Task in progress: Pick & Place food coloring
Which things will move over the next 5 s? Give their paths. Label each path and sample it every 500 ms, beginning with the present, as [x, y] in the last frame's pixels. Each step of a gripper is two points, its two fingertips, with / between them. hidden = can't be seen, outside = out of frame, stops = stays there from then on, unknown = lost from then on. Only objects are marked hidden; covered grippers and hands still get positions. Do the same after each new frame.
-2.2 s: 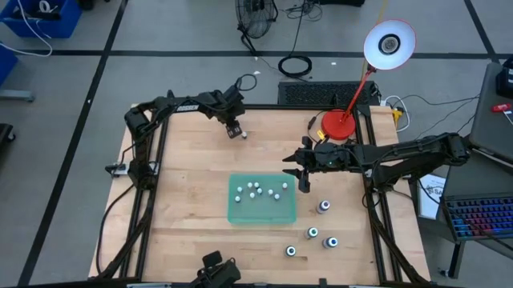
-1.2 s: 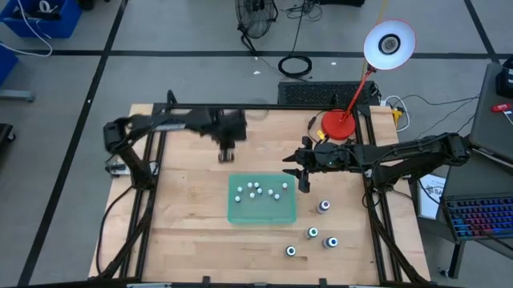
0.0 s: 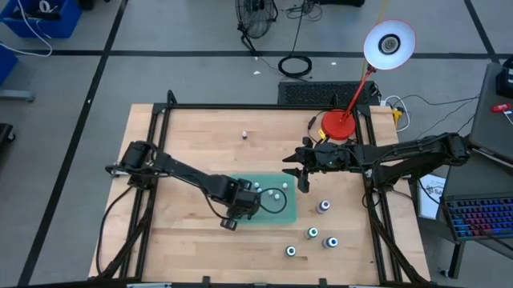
small purple food coloring bottle: [244, 135] [244, 135] [244, 135] hidden hidden hidden hidden [259, 142] [282, 157] [290, 162] [290, 162]
robot's left gripper: [244, 206]/[242, 212] [246, 168]/[244, 181] [244, 127]/[245, 138] [246, 131]/[247, 141] [244, 127]/[245, 137] [244, 128]/[246, 138] [244, 132]/[245, 138] [245, 134]/[246, 136] [247, 159]/[247, 159] [252, 165]/[251, 166] [250, 162]/[250, 163]
robot's right gripper: [281, 168]/[282, 160] [281, 168]/[282, 160] [281, 169]/[282, 160] [281, 169]/[282, 160] [281, 169]/[282, 160] [281, 169]/[282, 160] [281, 169]/[282, 160] [281, 169]/[282, 160] [281, 167]/[283, 159] [295, 153]/[299, 147] [292, 158]/[294, 151]

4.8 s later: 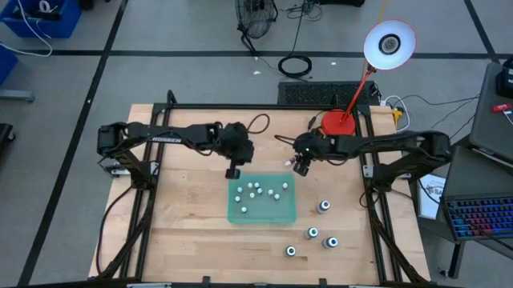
small purple food coloring bottle: [290, 162] [290, 162] [291, 162] [290, 162] [288, 162] [285, 158] [278, 155] [272, 156] stops
robot's left gripper: [252, 162]/[251, 163] [247, 162]/[247, 163] [248, 160]/[248, 162] [248, 160]/[248, 162] [249, 160]/[249, 161] [249, 160]/[249, 161] [260, 154]/[260, 155] [270, 149]/[270, 159] [271, 149]/[271, 158] [273, 155]/[273, 160] [271, 154]/[271, 162]
robot's right gripper: [293, 155]/[296, 148] [290, 161]/[292, 154] [291, 158]/[292, 151] [289, 160]/[289, 153] [289, 163]/[288, 156] [285, 160]/[285, 158] [277, 150]/[277, 148] [269, 157]/[269, 154] stops

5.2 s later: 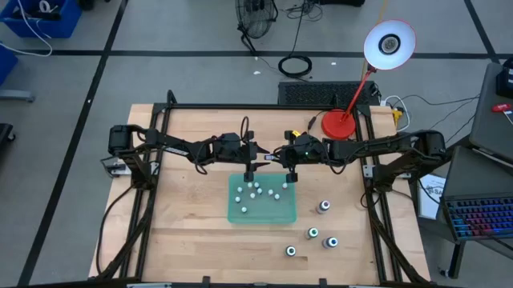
small purple food coloring bottle: [271, 158] [271, 155] [269, 151] [261, 143] [254, 146] [255, 145] [256, 144] [256, 147] [258, 144] [266, 130] [272, 128]
robot's left gripper: [271, 153]/[271, 163] [271, 155]/[271, 161] [271, 149]/[271, 151] [259, 142]/[259, 145] [256, 145]/[255, 148] [256, 144]/[256, 147] [256, 144]/[256, 147] [256, 144]/[256, 147] [256, 138]/[255, 151] [256, 137]/[255, 150] [256, 133]/[258, 143]
robot's right gripper: [270, 157]/[270, 155] [270, 157]/[270, 155] [273, 154]/[274, 147] [271, 147]/[272, 140] [257, 145]/[258, 138] [256, 148]/[258, 140] [257, 147]/[258, 140] [257, 144]/[257, 143] [259, 155]/[259, 154] [260, 157]/[260, 157] [271, 124]/[273, 120]

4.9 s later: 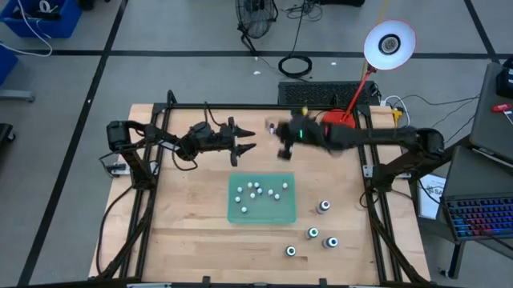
robot's left gripper: [257, 134]/[258, 145] [255, 133]/[257, 143] [255, 136]/[257, 146] [255, 142]/[255, 152] [251, 144]/[250, 154] [251, 144]/[250, 154] [251, 144]/[250, 154] [250, 144]/[250, 155] [250, 144]/[251, 154] [251, 147]/[251, 158] [249, 157]/[248, 168]
robot's right gripper: [272, 131]/[272, 129] [268, 128]/[274, 120] [267, 124]/[274, 119] [268, 130]/[276, 126] [272, 132]/[278, 128] [269, 131]/[273, 127] [272, 131]/[273, 130] [259, 134]/[260, 132] [250, 157]/[250, 155] stops

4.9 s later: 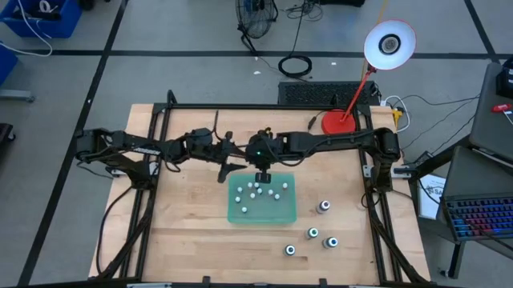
robot's left gripper: [250, 156]/[249, 167] [250, 156]/[249, 167] [250, 154]/[249, 165] [250, 157]/[249, 161] [251, 156]/[250, 158] [252, 153]/[252, 156] [251, 145]/[251, 148] stops
robot's right gripper: [251, 160]/[251, 158] [247, 160]/[248, 158] [246, 162]/[247, 159] [247, 162]/[247, 160] [251, 162]/[251, 156] [268, 154]/[269, 147] [266, 148]/[269, 141] [256, 150]/[259, 139] stops

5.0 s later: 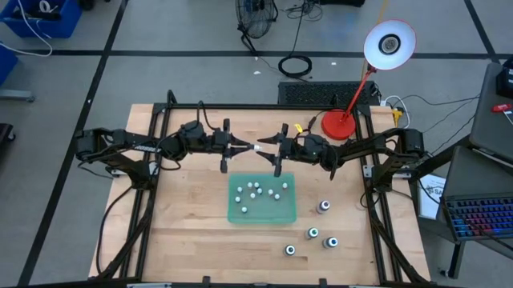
small purple food coloring bottle: [255, 147] [255, 148] [255, 148] [254, 147] [260, 160] hidden hidden hidden [277, 186] stops
robot's left gripper: [251, 145]/[251, 148] [251, 146]/[251, 149] [251, 146]/[251, 149] [251, 144]/[251, 147] [251, 136]/[252, 150] [250, 137]/[251, 151] [250, 137]/[251, 151] [250, 137]/[251, 151] [250, 137]/[251, 151] [231, 132]/[233, 146] [204, 139]/[206, 154]
robot's right gripper: [255, 149]/[257, 139] [253, 149]/[254, 139] [252, 150]/[254, 143] [253, 149]/[254, 146] [260, 160]/[260, 157] [275, 175]/[275, 173] [279, 186]/[279, 184] [278, 189]/[277, 185] [274, 187]/[274, 179] [309, 191]/[313, 184] [320, 195]/[324, 189]

